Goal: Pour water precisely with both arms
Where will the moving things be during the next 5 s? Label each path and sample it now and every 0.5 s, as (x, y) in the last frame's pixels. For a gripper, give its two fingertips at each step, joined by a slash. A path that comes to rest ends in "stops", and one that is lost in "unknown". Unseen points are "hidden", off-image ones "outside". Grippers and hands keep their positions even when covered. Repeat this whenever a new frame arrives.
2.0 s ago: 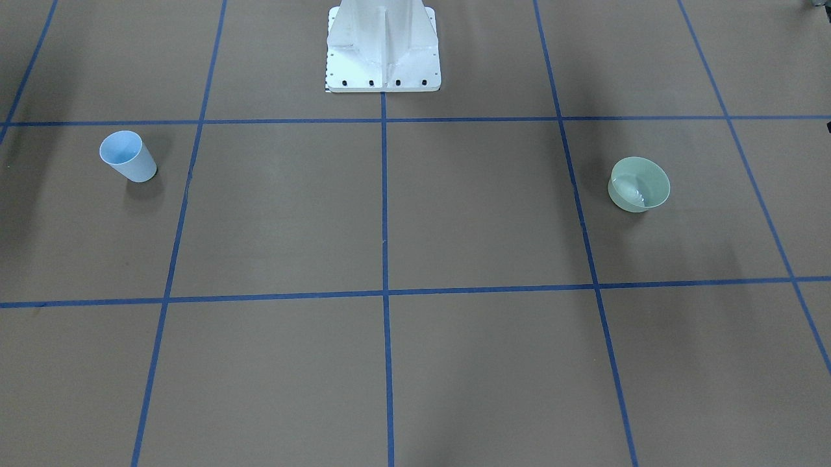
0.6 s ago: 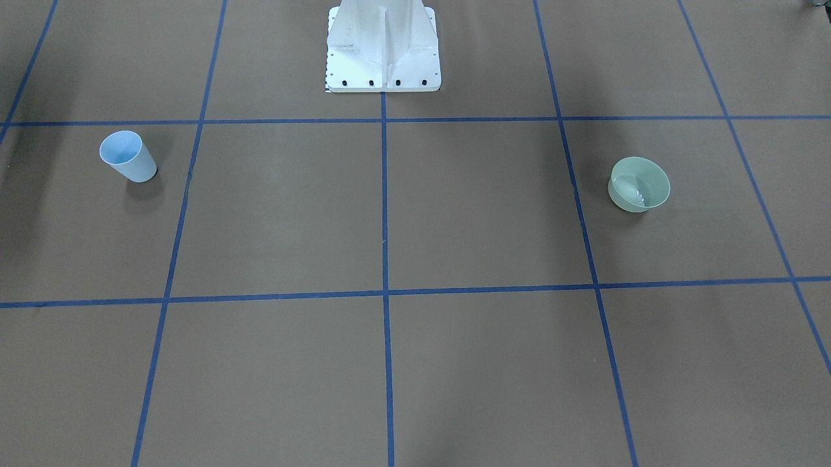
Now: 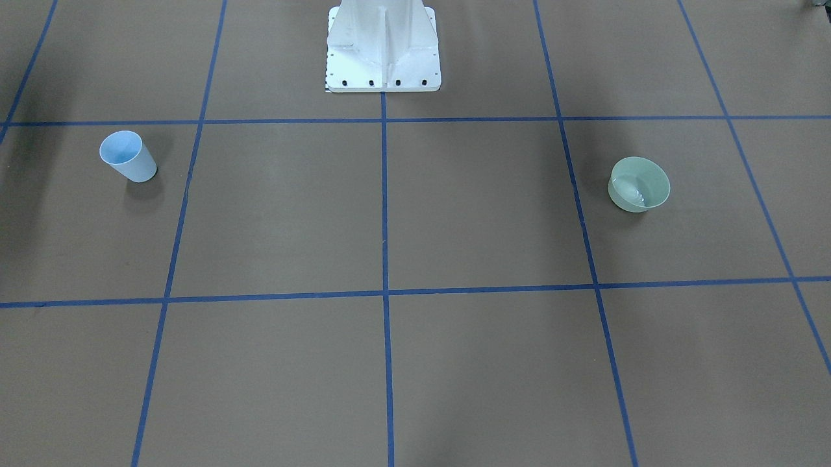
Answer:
pale green bowl: (639, 184) (639, 184) (639, 184) (639, 184) (639, 184) (614, 182) (583, 180) (544, 181) (484, 195) (423, 210) (388, 219)
robot's left gripper: outside outside/(801, 162) (784, 190)/(738, 180) (726, 196)/(681, 191) (693, 197)/(652, 191) (668, 197)/(655, 195) (631, 178)/(630, 177) (571, 188)/(570, 187) (475, 205)/(474, 205) (421, 222)/(419, 221) (423, 225)/(409, 222)

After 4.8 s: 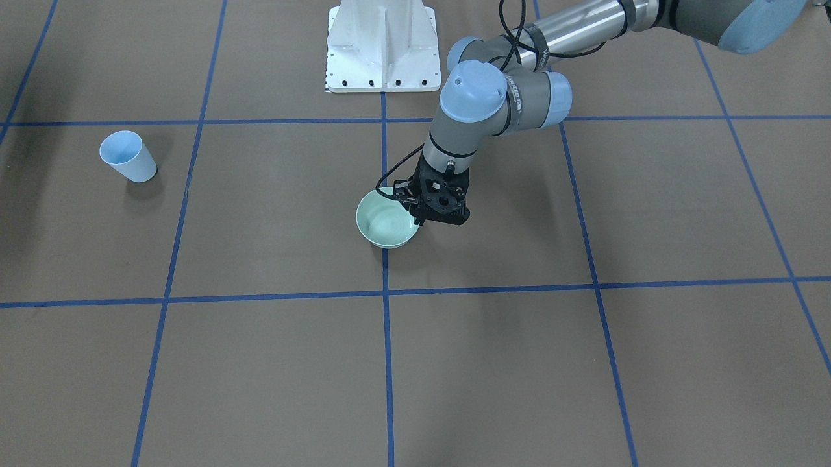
robot's left gripper: (418, 224)/(415, 223) (441, 227)/(405, 220) (524, 210)/(476, 197) (679, 201)/(626, 181) outside/(778, 172) outside outside stops
robot's right gripper: outside outside outside outside (67, 140)/(19, 144) (138, 102)/(89, 96) (155, 113)/(111, 96) (152, 116)/(112, 93) (169, 123)/(133, 97) (167, 122)/(131, 96) (165, 130)/(130, 103)

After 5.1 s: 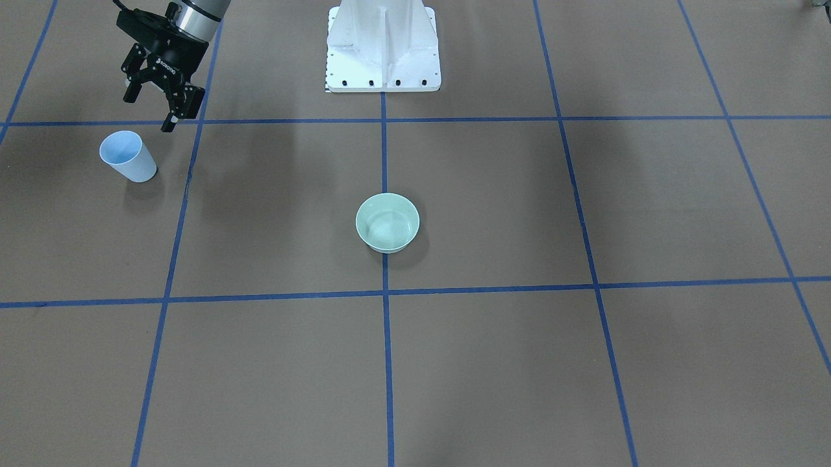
light blue cup: (129, 156) (129, 156) (129, 156) (129, 156) (129, 156) (128, 158) (127, 160) (124, 162) (119, 164) (111, 166) (103, 168)
robot's right gripper: (164, 132)/(129, 104) (162, 141)/(129, 113) (160, 145)/(129, 116) (155, 150)/(124, 121) (145, 159)/(115, 128) (151, 165)/(122, 135) (149, 173)/(121, 142) (138, 179)/(111, 148) (130, 184)/(104, 152) (125, 185)/(101, 155) (112, 187)/(92, 160)

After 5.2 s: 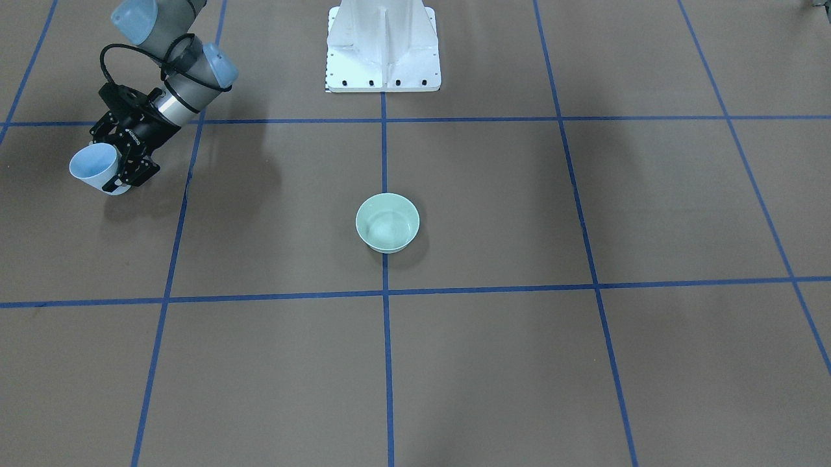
light blue cup: (100, 169) (92, 170) (99, 172) (137, 176) (194, 176) (263, 173) (314, 171) (339, 173) (347, 178) (356, 184) (361, 185)
robot's right gripper: (104, 190)/(85, 163) (88, 192)/(63, 164) (112, 199)/(75, 175) (160, 202)/(109, 190) (215, 196)/(165, 196) (288, 189)/(249, 204) (337, 174)/(308, 194) (354, 175)/(328, 196) (357, 181)/(331, 202) (363, 180)/(338, 202) (363, 178)/(338, 199)

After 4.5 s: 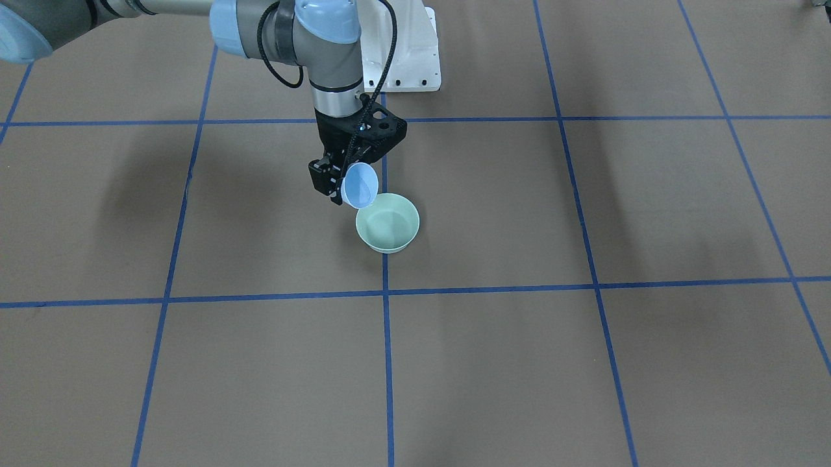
light blue cup: (356, 184) (361, 185) (367, 185) (372, 186) (376, 188) (361, 195) (289, 203) (214, 210) (138, 218) (97, 229) (64, 241)
robot's right gripper: (363, 180)/(339, 202) (363, 178)/(338, 199) (369, 181)/(344, 201) (376, 178)/(351, 198) (380, 181)/(355, 202) (369, 190)/(343, 213) (341, 191)/(307, 213) (273, 206)/(229, 227) (185, 219)/(138, 237) (95, 238)/(48, 252) (61, 256)/(14, 269)

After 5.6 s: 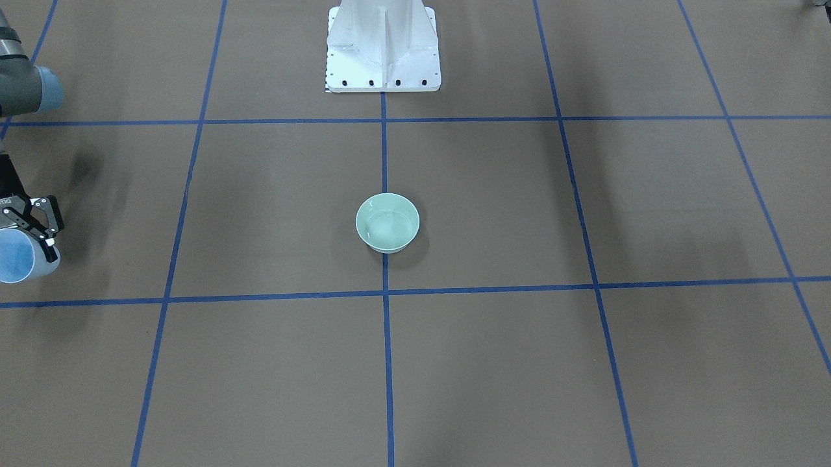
light blue cup: (22, 256) (32, 253) (48, 260) stops
robot's left gripper: outside outside outside outside outside outside outside outside/(810, 158) (744, 196)/(693, 188) (616, 224)/(566, 220) (523, 233)/(472, 231)
robot's right gripper: (49, 263)/(3, 274) (60, 262)/(15, 273) (67, 259)/(19, 271) (73, 254)/(14, 269) (67, 249)/(5, 266) (24, 261)/outside outside outside outside outside outside

